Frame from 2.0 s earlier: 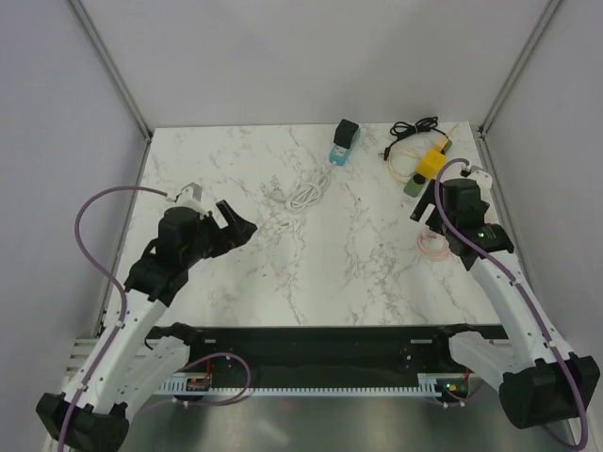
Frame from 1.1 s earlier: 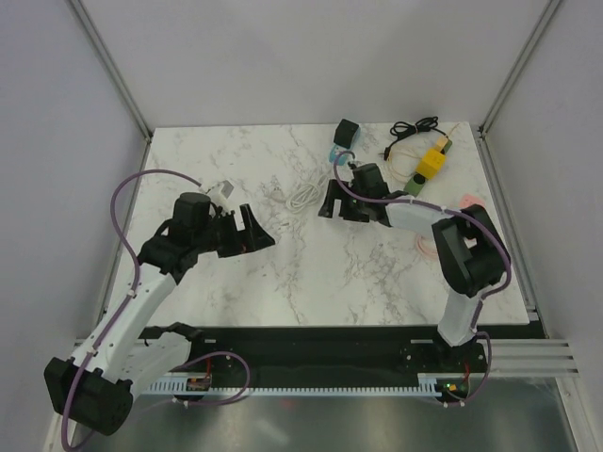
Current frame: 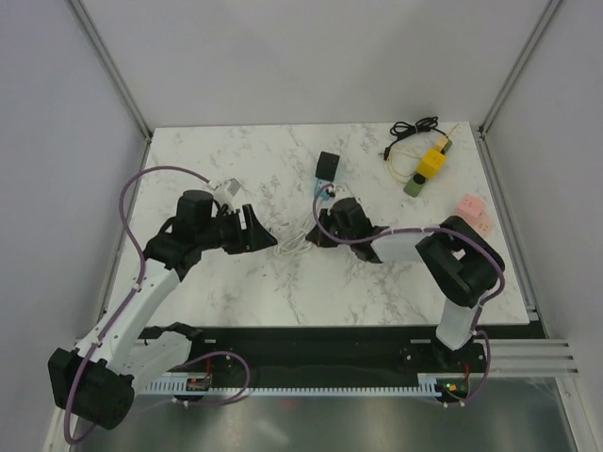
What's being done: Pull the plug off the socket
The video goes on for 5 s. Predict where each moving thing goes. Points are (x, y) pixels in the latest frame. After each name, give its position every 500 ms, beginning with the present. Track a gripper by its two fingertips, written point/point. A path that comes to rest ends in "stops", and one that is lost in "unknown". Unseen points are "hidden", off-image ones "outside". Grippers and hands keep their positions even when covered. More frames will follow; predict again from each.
blue power strip: (325, 179) (313, 218) (312, 221) (312, 221) (312, 221) (314, 221) (312, 222) stops
black cube plug: (327, 166) (313, 208) (312, 211) (312, 211) (312, 211) (316, 212) (312, 213) (309, 213) (307, 213) (303, 215) (301, 215)
robot's left gripper: (260, 243)/(276, 241) (275, 247)/(290, 244) (289, 228)/(307, 221) (298, 218)/(314, 211) (299, 221)/(316, 213) (305, 218)/(317, 212) (294, 221)/(312, 212) (300, 200)/(329, 198) (297, 203)/(327, 203) (292, 208)/(322, 210) (286, 212)/(317, 214)
robot's right gripper: (309, 238)/(309, 238) (315, 290)/(327, 286) (322, 238)/(346, 236) (315, 232)/(332, 229) (313, 235)/(329, 234) (313, 234)/(327, 233) (319, 237)/(334, 236) (335, 236)/(352, 237) (335, 238)/(353, 239) (332, 237)/(350, 238) (330, 236)/(348, 237)

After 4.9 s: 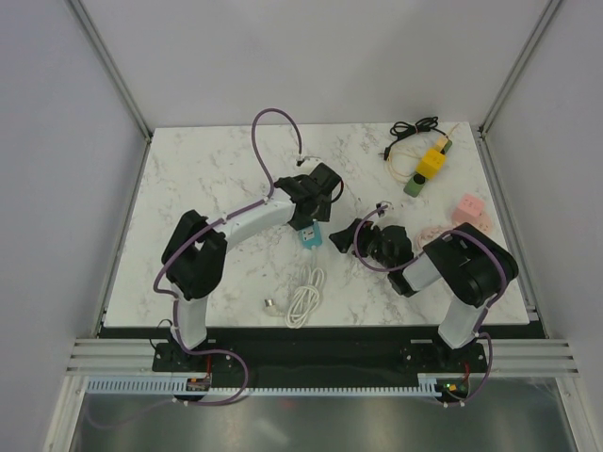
blue power strip: (307, 223) (311, 223) (311, 223) (311, 223) (311, 227) (315, 229) (318, 230) (317, 230) (312, 232) (319, 233) (319, 233)
black cube plug: (300, 216) (310, 214) (310, 214) (309, 214) (310, 218) (312, 220) (313, 220) (311, 222) (305, 224) (299, 208) (244, 219)
robot's left gripper: (286, 212)/(317, 214) (289, 209)/(320, 211) (295, 214)/(324, 216) (299, 215)/(320, 216) (298, 219)/(319, 221) (301, 220)/(322, 224) (302, 221)/(322, 225) (302, 223)/(323, 226) (292, 226)/(313, 227) (290, 209)/(311, 206) (231, 229)/(248, 217)
robot's right gripper: (331, 236)/(348, 237) (330, 235)/(347, 236) (329, 235)/(346, 236) (322, 238)/(340, 239) (323, 195)/(341, 203) (321, 205)/(337, 212) (319, 208)/(330, 215) (320, 209)/(324, 212) (313, 211)/(317, 214) (323, 211)/(328, 215) (320, 211)/(326, 214)

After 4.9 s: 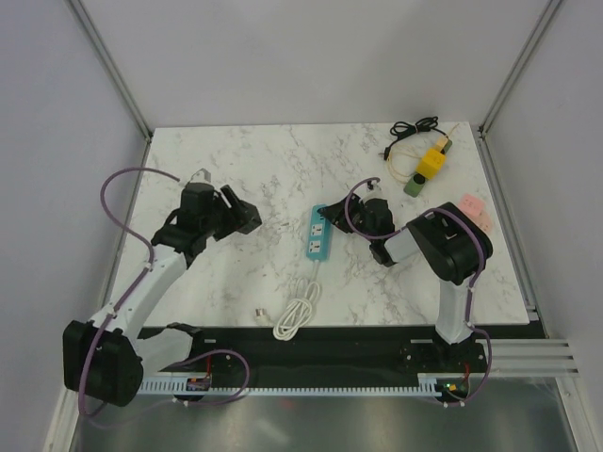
blue power strip: (319, 233) (319, 233) (318, 234) (318, 234) (318, 234) (318, 234) (313, 226) (314, 227) (315, 229) (311, 217) (295, 182)
black cube plug: (247, 218) (222, 226) (205, 230) (204, 230) (208, 231) (209, 231) hidden hidden (207, 231) (207, 231) hidden
robot's left gripper: (237, 224)/(255, 214) (212, 240)/(221, 224) (200, 238)/(202, 220) (201, 235)/(203, 218) (202, 241)/(205, 221) (198, 245)/(202, 222) (228, 237)/(242, 222) (292, 262)/(312, 268) (294, 279)/(314, 290) (308, 279)/(308, 280) (280, 227)/(280, 227)
robot's right gripper: (321, 211)/(326, 214) (319, 212)/(324, 215) (318, 212)/(324, 215) (317, 213)/(323, 215) (317, 213)/(323, 215) (317, 213)/(322, 215) (311, 206)/(316, 210) (322, 200)/(339, 206) (333, 204)/(350, 209) (336, 201)/(353, 207) (346, 198)/(362, 206)

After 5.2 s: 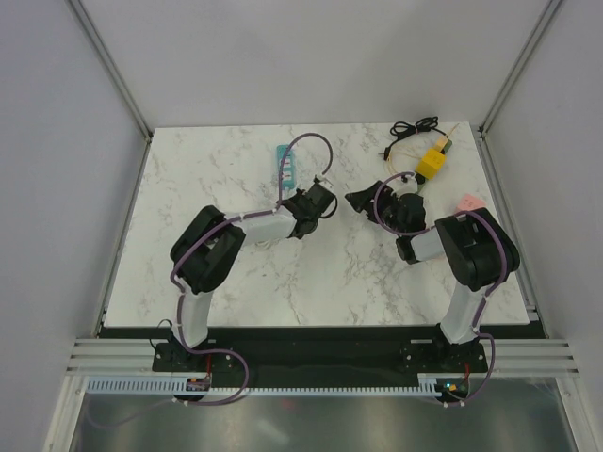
blue power strip: (286, 167) (297, 157) (294, 147) stops
green power strip: (428, 168) (428, 168) (428, 168) (428, 168) (428, 168) (428, 168) (428, 168) (428, 168) (428, 168) (426, 170) (410, 191)
robot's left gripper: (286, 213)/(286, 213) (300, 201)/(300, 201) (263, 180)/(264, 182) (245, 155)/(266, 172) (241, 152)/(275, 161) (268, 175)/(297, 182) (302, 194)/(324, 202) (309, 192)/(331, 202) (308, 191)/(330, 202) (305, 189)/(326, 199) (295, 189)/(314, 197)
robot's right gripper: (347, 196)/(363, 204) (348, 196)/(362, 204) (349, 197)/(362, 206) (347, 199)/(361, 208) (339, 204)/(356, 211) (347, 191)/(373, 201) (423, 156)/(450, 172) (414, 165)/(440, 175) (410, 176)/(431, 184) (412, 183)/(422, 187) (394, 210)/(408, 213)

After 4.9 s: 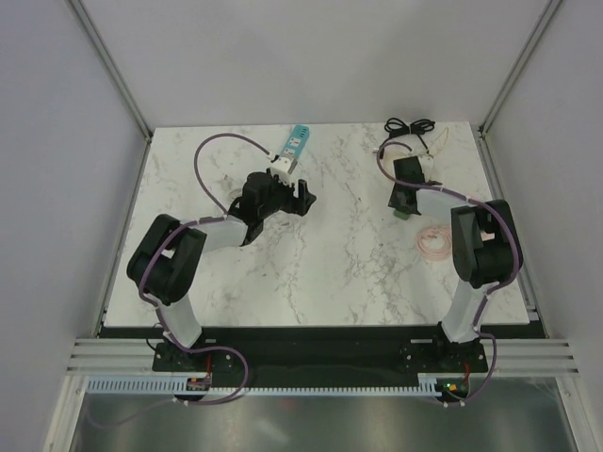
green power strip: (415, 188) (371, 218) (354, 227) (347, 230) (345, 231) (345, 231) (345, 231) (345, 231) (343, 231) (340, 233) (338, 238)
yellow cube plug: hidden hidden hidden (347, 230) (347, 230) (347, 230) (347, 230) (347, 230) (344, 230) (339, 232) (334, 236)
robot's left gripper: (296, 189)/(315, 197) (295, 189)/(314, 198) (297, 190)/(315, 199) (296, 191)/(315, 198) (321, 213)/(346, 221) (330, 215)/(361, 224) (331, 217)/(360, 227) (330, 222)/(358, 231) (331, 225)/(354, 232) (322, 231)/(344, 238) (323, 232)/(344, 239)
robot's right gripper: (398, 204)/(412, 208) (362, 246)/(377, 246) (336, 258)/(356, 255) (337, 241)/(365, 239) (376, 211)/(402, 223) (380, 222)/(401, 235) (384, 211)/(404, 225) (381, 214)/(401, 227) (365, 219)/(382, 230) (355, 219)/(368, 230) (347, 221)/(355, 230)

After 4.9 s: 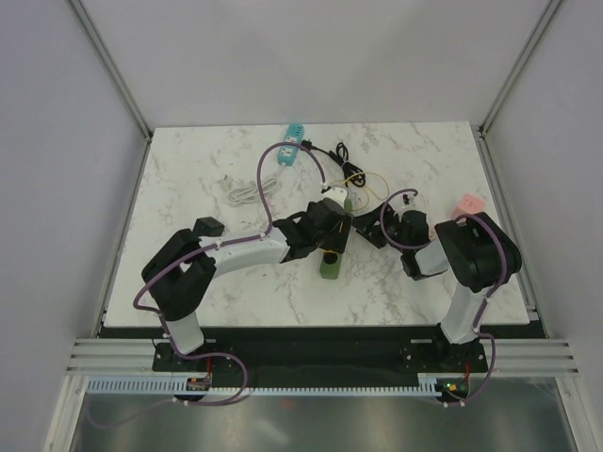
green power strip: (338, 238) (338, 238) (334, 237) (330, 236) (328, 237) (326, 237) (324, 238) (324, 238) (324, 239) (324, 240) (334, 242)
yellow cube plug: (334, 236) (334, 236) (330, 234) (327, 234) (325, 236) (318, 236) (321, 237) (322, 238) (318, 238) (319, 237) (328, 240)
robot's left gripper: (322, 232)/(344, 239) (325, 230)/(347, 237) (324, 230)/(345, 237) (312, 229)/(333, 233) (309, 234)/(329, 235) (307, 232)/(327, 234) (307, 232)/(328, 236) (308, 233)/(329, 236) (306, 234)/(325, 235) (306, 233)/(325, 233) (317, 236)/(336, 235)
robot's right gripper: (348, 221)/(357, 230) (342, 221)/(350, 230) (344, 223)/(347, 227) (336, 218)/(340, 222) (335, 221)/(340, 224) (334, 220)/(339, 223) (332, 220)/(337, 224) (333, 221)/(338, 225) (332, 221)/(338, 225) (350, 237)/(367, 245) (335, 273)/(351, 277)

